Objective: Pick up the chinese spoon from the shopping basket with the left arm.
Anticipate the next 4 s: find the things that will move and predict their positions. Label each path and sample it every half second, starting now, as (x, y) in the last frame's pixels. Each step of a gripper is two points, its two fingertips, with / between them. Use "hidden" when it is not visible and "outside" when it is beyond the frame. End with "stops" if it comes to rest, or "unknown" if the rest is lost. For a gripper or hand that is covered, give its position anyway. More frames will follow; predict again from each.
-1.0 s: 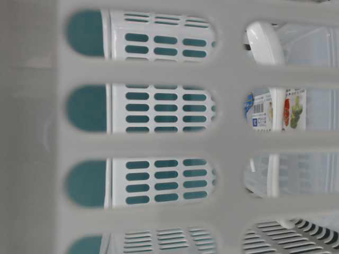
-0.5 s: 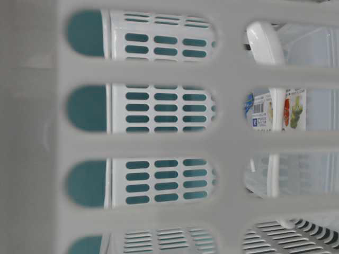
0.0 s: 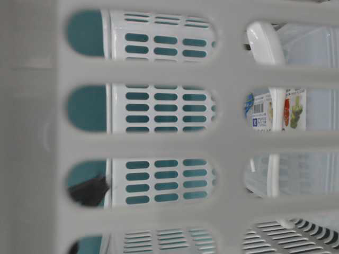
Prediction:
white chinese spoon: (272, 108) (272, 108) (266, 109) (238, 112) (86, 109) (49, 108) stops
black robot gripper: (110, 186)/(98, 225) (210, 153)/(200, 180) (282, 127)/(273, 143) (249, 127)/(244, 138) (96, 127)/(91, 137) (59, 127)/(54, 137) stops

